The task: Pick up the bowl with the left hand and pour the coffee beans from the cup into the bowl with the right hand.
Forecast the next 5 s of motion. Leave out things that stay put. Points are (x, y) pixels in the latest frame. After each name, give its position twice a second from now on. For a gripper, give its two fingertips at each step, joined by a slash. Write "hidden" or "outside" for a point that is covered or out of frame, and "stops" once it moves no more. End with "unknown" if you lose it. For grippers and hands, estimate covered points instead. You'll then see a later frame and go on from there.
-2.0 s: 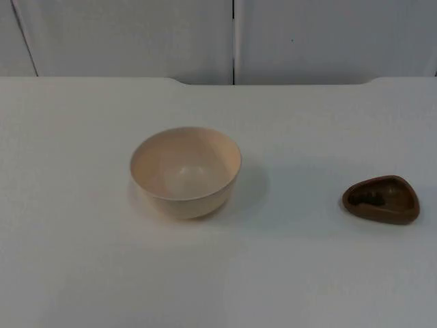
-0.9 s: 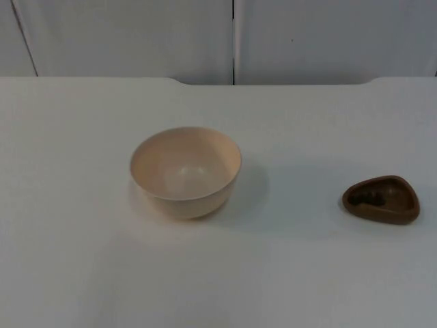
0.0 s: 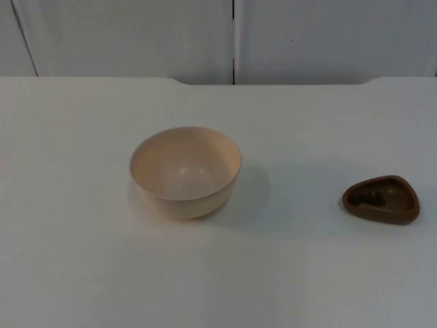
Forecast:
robot's left gripper: outside outside outside outside (40, 66)/(105, 54) (62, 110)/(122, 99) (89, 131)/(145, 118) (92, 143)/(148, 135) (96, 160)/(151, 153) (98, 169)/(152, 161) (103, 168)/(146, 162)

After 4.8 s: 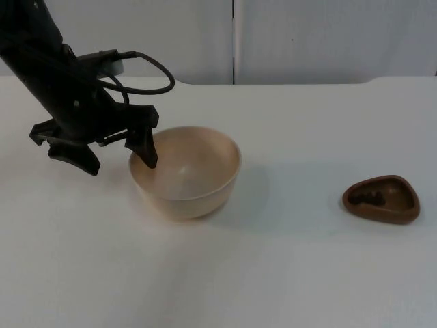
peach bowl: (186, 172) (186, 172) (185, 172) (182, 172) (175, 169) (173, 124) (198, 135) (218, 158) (223, 174) (227, 180) (231, 181)
robot's left gripper: (103, 168)/(147, 162) (115, 169)/(157, 164) (112, 167)/(148, 163) (118, 164)/(136, 162) (129, 164)/(130, 164) (125, 115)/(126, 115) (138, 116)/(139, 116) (178, 139)/(179, 139) (168, 149)/(169, 149) (178, 152)/(178, 152) (178, 152)/(179, 152)

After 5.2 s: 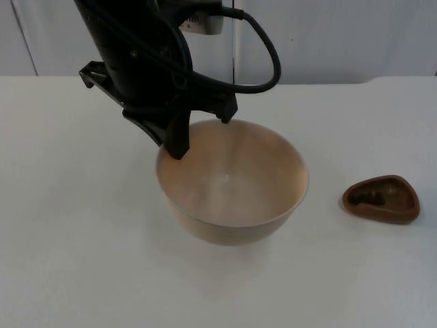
robot's right gripper: outside outside outside outside (415, 117)/outside (413, 141)/outside (411, 163)/outside (405, 174)/outside (393, 203)/outside (397, 201)/(434, 200) (406, 199)/(423, 199)

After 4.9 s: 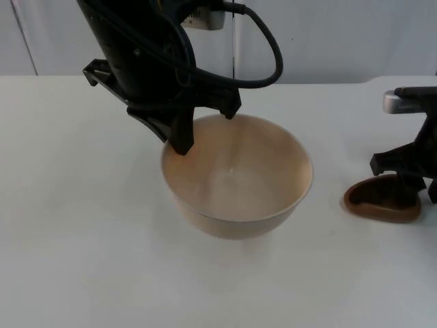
peach bowl: (237, 176) (237, 176) (237, 176) (236, 178) (236, 178) (236, 178) (236, 178) (236, 179) (240, 181) (244, 186) (247, 189)
brown wooden cup: (384, 199) (391, 187) (407, 146) (431, 78) (431, 34) (405, 12) (366, 23) (353, 36) (338, 49) (343, 72) (340, 77)
coffee beans: (369, 198) (375, 187) (391, 147) (418, 79) (421, 34) (383, 13) (338, 26) (324, 42) (310, 59) (317, 85) (316, 93)
robot's left gripper: (184, 148)/(185, 148) (184, 148)/(185, 148) (184, 148)/(185, 148) (184, 149)/(185, 149) (184, 149)/(184, 149) (183, 149)/(184, 149) (183, 149)/(184, 149) (183, 150)/(184, 150) (190, 152)/(190, 153) (191, 158)/(191, 158) (197, 162)/(198, 163)
robot's right gripper: (402, 200)/(427, 199) (410, 196)/(418, 196) (426, 149)/(434, 149) outside outside (425, 6)/(433, 4) (391, 9)/(399, 6) (373, 26)/(381, 23) (359, 35)/(367, 32) (369, 73)/(376, 69) (351, 55)/(357, 49)

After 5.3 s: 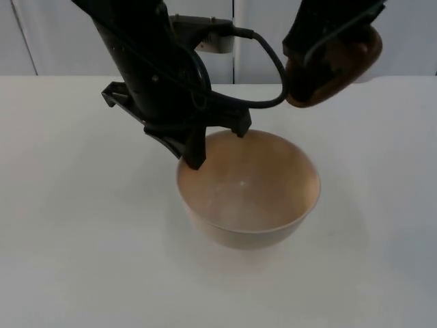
brown wooden cup: (333, 62) (328, 51) (324, 41) (320, 36) (319, 42) (317, 29) (316, 12) (302, 8) (314, 8) (326, 8) (348, 40)
coffee beans: (308, 83) (306, 78) (304, 72) (303, 72) (301, 81) (272, 143) (235, 218) (236, 220) (237, 221) stops
robot's right gripper: (343, 34)/(350, 27) (321, 2)/outside (322, 0)/outside outside (319, 4)/outside outside outside outside outside outside (370, 20)/(376, 12)

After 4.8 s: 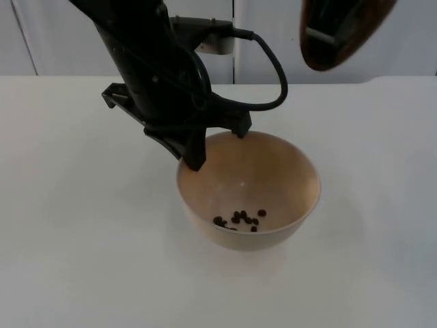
peach bowl: (249, 191) (249, 191) (249, 191) (242, 191) (212, 186) (191, 201) (188, 205) (188, 206) (189, 205) stops
brown wooden cup: (348, 16) (350, 76) (355, 70) (357, 65) (394, 69) (397, 122) (389, 153) (380, 182) (378, 193) (377, 200) (376, 207)
coffee beans: (239, 221) (239, 221) (240, 221) (233, 221) (208, 216) (190, 229) (191, 232) (192, 232) (193, 231) stops
robot's left gripper: (198, 163)/(198, 163) (198, 163)/(198, 163) (198, 163)/(198, 163) (195, 163)/(196, 163) (163, 161)/(164, 161) (140, 177)/(140, 177) (143, 193)/(144, 193) (143, 192)/(144, 192) (144, 191)/(144, 192) (143, 191)/(146, 191) (123, 194)/(164, 200)
robot's right gripper: outside (364, 57)/(370, 51) (373, 64)/(380, 61) (370, 61)/(376, 59) (418, 68)/(425, 66) (425, 121)/(432, 120) (410, 150)/(417, 149) (400, 181)/(406, 180) (397, 202)/(404, 202) (396, 205)/(405, 205) (381, 206)/(420, 204)

